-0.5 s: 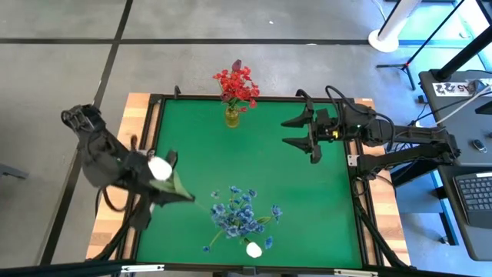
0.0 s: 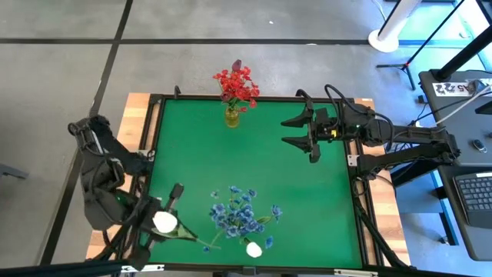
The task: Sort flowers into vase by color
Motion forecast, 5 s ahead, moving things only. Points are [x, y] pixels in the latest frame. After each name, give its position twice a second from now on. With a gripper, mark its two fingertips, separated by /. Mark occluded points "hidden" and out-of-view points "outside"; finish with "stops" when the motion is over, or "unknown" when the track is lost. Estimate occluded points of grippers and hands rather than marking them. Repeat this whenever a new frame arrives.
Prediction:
white tulip with green stem: [177, 229] [202, 231] [227, 233] [238, 233] [237, 236] stops
robot's left gripper: [194, 238]/[194, 238] [217, 245]/[217, 245] [232, 232]/[232, 232] [234, 236]/[234, 236] [233, 232]/[232, 239] [214, 226]/[210, 241] [204, 157]/[206, 168] [196, 141]/[197, 144] [191, 139]/[191, 140] [193, 149]/[193, 151] [194, 147]/[194, 148]
robot's right gripper: [282, 138]/[281, 124] [282, 139]/[281, 124] [282, 140]/[281, 126] [282, 141]/[281, 127] [283, 143]/[281, 130] [283, 143]/[281, 130] [289, 144]/[289, 131] [305, 143]/[306, 137] [319, 136]/[320, 132] [312, 145]/[313, 142] [311, 142]/[311, 142]

